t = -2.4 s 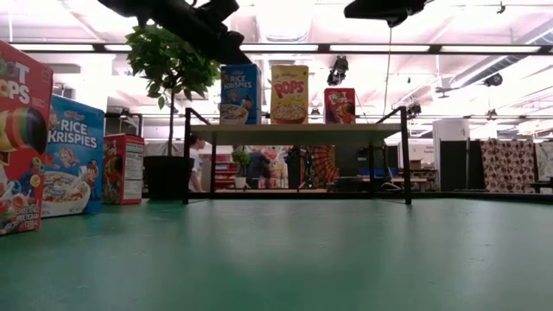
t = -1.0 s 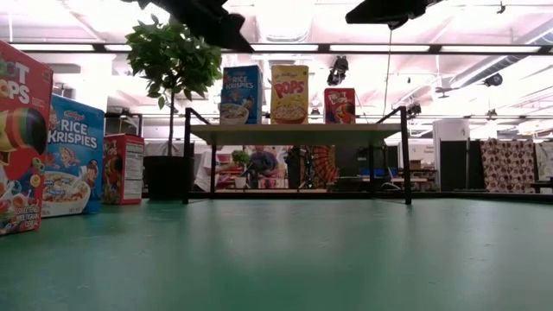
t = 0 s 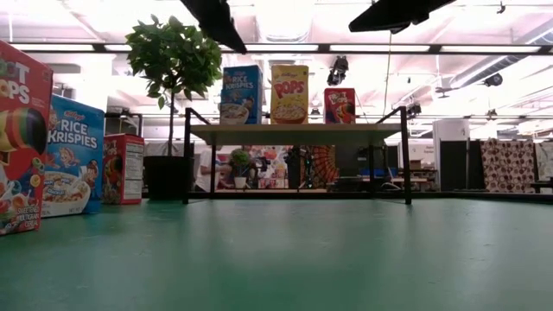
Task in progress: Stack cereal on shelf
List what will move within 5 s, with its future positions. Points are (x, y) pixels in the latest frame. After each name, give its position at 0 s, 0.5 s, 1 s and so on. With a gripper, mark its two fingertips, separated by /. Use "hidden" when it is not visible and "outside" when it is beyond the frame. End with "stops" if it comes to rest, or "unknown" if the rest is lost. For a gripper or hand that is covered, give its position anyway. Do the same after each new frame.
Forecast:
blue Rice Krispies box: (241, 96) (241, 96) (241, 96) (241, 96) (241, 96) (241, 96) (239, 96) (234, 97) (231, 98) stops
robot's left gripper: (245, 52)/(244, 50) (244, 65)/(242, 61) (249, 73)/(246, 69) (248, 72)/(244, 67) (251, 73)/(247, 68) (250, 77)/(246, 73) (249, 77)/(246, 74) (246, 75)/(243, 73) (236, 79)/(235, 78) stops

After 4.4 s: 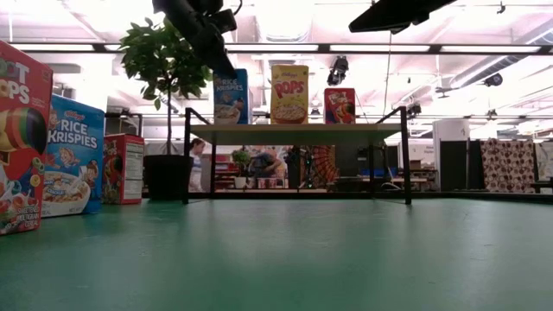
robot's left gripper: (236, 79)/(235, 77) (236, 79)/(236, 77) (235, 85)/(234, 84) (235, 85)/(234, 83) (235, 85)/(235, 83) (237, 68)/(236, 65) (240, 42)/(236, 34) (199, 39)/(189, 19) (151, 52)/(154, 35) (74, 87)/(95, 75) (64, 112)/(89, 104)

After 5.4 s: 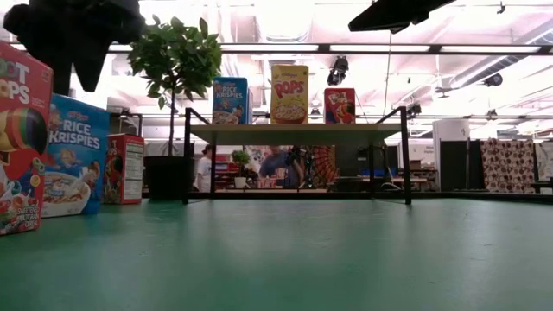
blue Rice Krispies box: (68, 155) (64, 155) (65, 155) (67, 155) (67, 155) (117, 96) (182, 54) (234, 27) (227, 60) (219, 81) (214, 91)
robot's left gripper: (61, 101)/(84, 95) (61, 108)/(84, 103) (64, 118)/(86, 115) (69, 122)/(87, 119) (71, 122)/(86, 119) (120, 70)/(126, 57) (195, 4)/outside outside (236, 35)/(232, 31) (225, 66)/(220, 63) (224, 70)/(218, 67)

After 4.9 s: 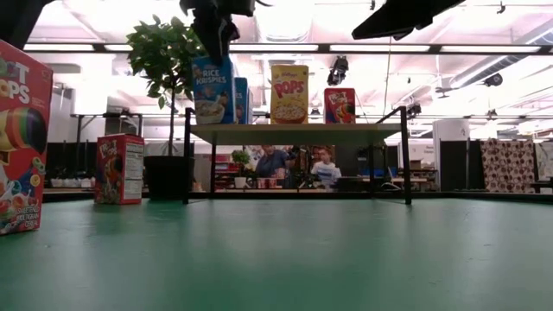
blue Rice Krispies box: (213, 92) (219, 91) (219, 92) (221, 92) (222, 92) (225, 93) stops
robot's left gripper: (224, 69)/(219, 66) (228, 69)/(223, 66) (229, 70)/(224, 67) (231, 70)/(226, 67) (231, 70)/(226, 67) (231, 70)/(226, 67) (233, 54)/(228, 50) (247, 39)/(246, 36) (246, 47)/(247, 47) (250, 69)/(251, 69) (248, 88)/(248, 88)

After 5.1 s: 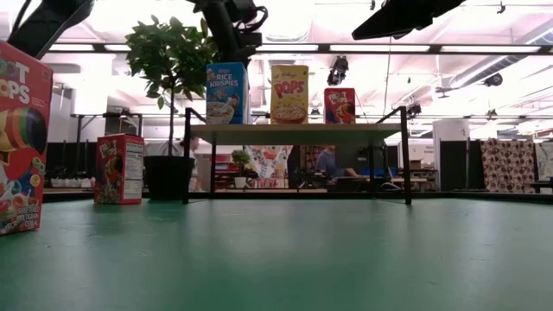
robot's left gripper: (247, 89)/(248, 89) (244, 90)/(245, 90) (245, 88)/(246, 88) (246, 84)/(247, 84) (232, 87)/(233, 87) (230, 87)/(231, 88) (232, 87)/(233, 87) (232, 86)/(233, 87) (229, 74)/(231, 75) (239, 36)/(240, 35) outside
robot's right gripper: (354, 34)/(353, 35) (354, 34)/(353, 35) (354, 34)/(353, 35) (354, 34)/(353, 34) (354, 34)/(353, 34) (354, 33)/(353, 34) (354, 34)/(353, 34) (354, 33)/(353, 34) (354, 33)/(353, 34) (348, 23)/(348, 24) (333, 23)/(333, 23)

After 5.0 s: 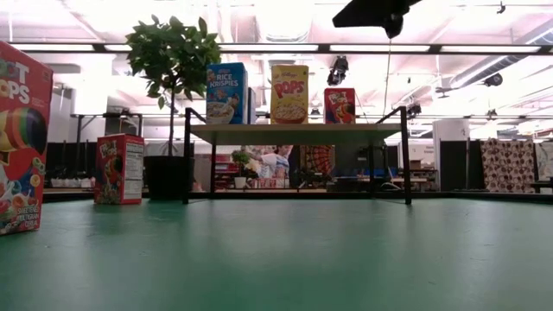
robot's left gripper: outside outside outside outside outside outside outside outside (232, 22)/(232, 22) (237, 58)/(237, 58) (237, 84)/(237, 84)
robot's right gripper: (333, 23)/(333, 23) (292, 22)/(292, 22) (260, 41)/(260, 41) (254, 64)/(254, 64) (252, 67)/(252, 67) (245, 79)/(245, 79) (245, 80)/(245, 80) (257, 33)/(257, 33) (276, 28)/(276, 28) (291, 28)/(291, 28) (291, 34)/(291, 34)

